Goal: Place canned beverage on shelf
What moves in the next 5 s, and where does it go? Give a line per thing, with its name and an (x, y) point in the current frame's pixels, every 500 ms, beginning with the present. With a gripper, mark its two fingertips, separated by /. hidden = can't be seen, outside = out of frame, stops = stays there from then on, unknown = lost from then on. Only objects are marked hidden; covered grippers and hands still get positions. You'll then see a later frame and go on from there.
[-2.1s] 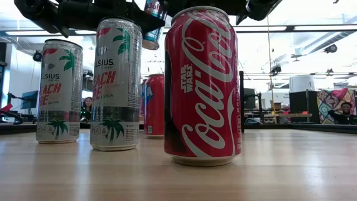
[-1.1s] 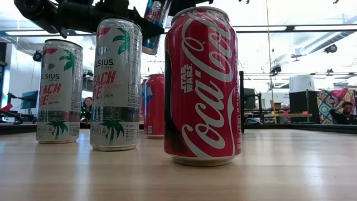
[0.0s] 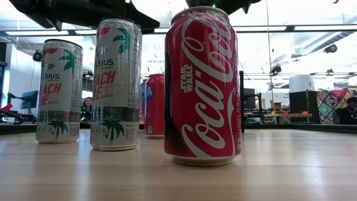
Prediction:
robot's left gripper: (153, 28)/(158, 24) (140, 12)/(144, 6) (128, 13)/(133, 7) (126, 13)/(132, 7) (126, 14)/(132, 8) (126, 14)/(132, 8) (126, 14)/(132, 8) (126, 15)/(132, 9) (127, 16)/(132, 10) stops
robot's right gripper: (170, 33)/(175, 38) (170, 58)/(175, 60) (169, 69)/(174, 71) (167, 71)/(173, 73) (169, 76)/(175, 77) (169, 76)/(175, 77) (168, 73)/(176, 75) (164, 55)/(171, 58) (167, 61)/(168, 61) (173, 77)/(173, 77) (174, 78)/(174, 78)

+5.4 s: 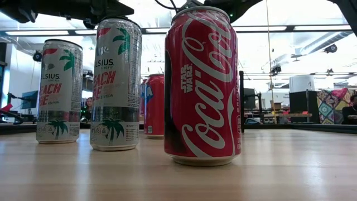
robot's left gripper: (127, 18)/(133, 12) (127, 18)/(133, 13) (127, 18)/(133, 13) (127, 19)/(133, 14) (127, 19)/(133, 14) (127, 19)/(133, 12) (128, 5)/outside (128, 5)/outside (131, 0)/outside (116, 3)/outside (79, 23)/(54, 2)
robot's right gripper: (176, 77)/(176, 77) (183, 77)/(183, 77) (182, 77)/(182, 77) (180, 77)/(180, 77) (182, 79)/(182, 79) (178, 60)/(178, 60) (176, 41)/(176, 41) (180, 18)/(180, 18) (194, 15)/(194, 15) (200, 18)/(200, 18) (201, 18)/(201, 18)

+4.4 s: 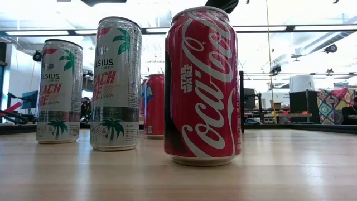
white Celsius can: (59, 92) (59, 92) (59, 92) (59, 92) (59, 92) (59, 92) (58, 92) (56, 87) (72, 42) (97, 17) hidden
robot's left gripper: outside (82, 21)/(59, 1) (78, 26)/(52, 7) (75, 34)/(48, 17) (79, 49)/(57, 42) (79, 57)/(58, 55) (79, 69)/(60, 71) (75, 65)/(60, 64) (85, 23)/(70, 18) (106, 3)/outside (119, 26)/(115, 26)
robot's right gripper: (200, 20)/(200, 20) (201, 18)/(201, 18) (202, 18)/(202, 18) (203, 19)/(203, 19) (204, 24)/(204, 24) (204, 25)/(204, 25) stops

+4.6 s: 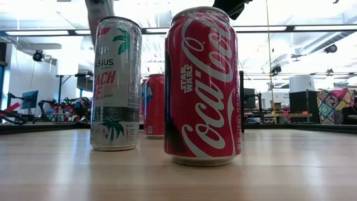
robot's left gripper: (109, 6)/(99, 4) (121, 32)/(117, 31) (126, 49)/(124, 47) (129, 57)/(129, 56) (129, 60)/(129, 59) (129, 65)/(129, 64) (128, 69)/(128, 69) (128, 70)/(128, 69) (126, 76)/(127, 76) stops

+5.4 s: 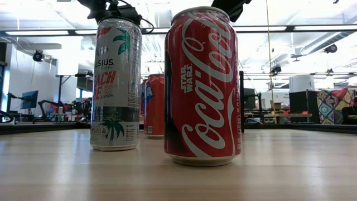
robot's left gripper: (127, 76)/(128, 75) (127, 79)/(128, 79) (126, 80)/(128, 80) (128, 70)/(129, 69) (123, 50)/(125, 47) (123, 53)/(123, 50) (124, 72)/(124, 72) (125, 76)/(125, 76) (126, 81)/(126, 81) stops
robot's right gripper: (203, 29)/(203, 29) (203, 28)/(203, 29) (203, 29)/(203, 29) (203, 28)/(203, 28) (202, 29)/(202, 29) (198, 28)/(198, 28) (196, 32)/(196, 32) (196, 38)/(196, 38) stops

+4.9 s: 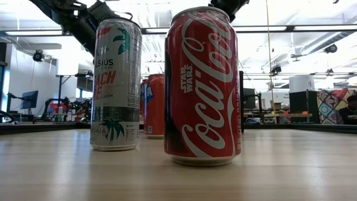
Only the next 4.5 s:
robot's left gripper: (127, 79)/(127, 79) (127, 79)/(127, 79) (128, 78)/(128, 78) (128, 58)/(128, 58) (134, 32)/(134, 32) (132, 9)/(132, 9) (129, 7)/(129, 7) stops
robot's right gripper: (196, 39)/(196, 39) (196, 39)/(196, 39) (196, 39)/(196, 39) (196, 38)/(196, 38) (193, 28)/(193, 28) (192, 29)/(192, 29) (192, 36)/(192, 36) (207, 37)/(207, 37) (217, 55)/(217, 55) (216, 56)/(217, 56)

